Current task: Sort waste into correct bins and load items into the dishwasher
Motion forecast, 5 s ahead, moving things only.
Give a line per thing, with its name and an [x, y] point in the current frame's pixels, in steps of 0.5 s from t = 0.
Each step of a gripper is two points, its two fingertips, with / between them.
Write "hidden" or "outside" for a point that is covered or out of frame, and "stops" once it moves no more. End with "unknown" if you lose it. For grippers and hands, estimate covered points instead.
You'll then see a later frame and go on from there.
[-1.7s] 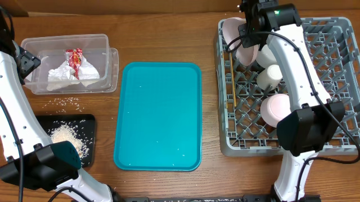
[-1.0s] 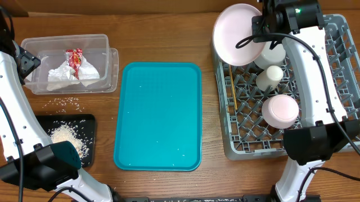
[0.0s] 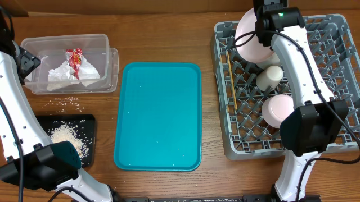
pink plate: [256, 35] [253, 39] [249, 42] stops
robot's right gripper: [284, 33]/[284, 33] [254, 39]/[269, 35] [231, 38]/[263, 37] [251, 58]/[288, 61] [276, 80]/[313, 88] [283, 78]/[318, 93] [303, 100]/[337, 123] [298, 130]/[329, 151] [293, 113]/[325, 130] [281, 112]/[308, 120] [272, 108]/[300, 109]

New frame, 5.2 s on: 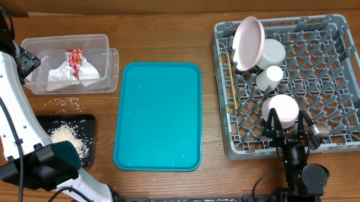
robot's left gripper: outside/[24, 71] outside/[24, 71] outside/[24, 71] outside/[24, 71] outside/[27, 75] [31, 89]/[57, 69] [95, 91]/[122, 91] [97, 108]/[126, 109] [100, 116]/[130, 117] [99, 118]/[129, 120] [97, 117]/[128, 119]

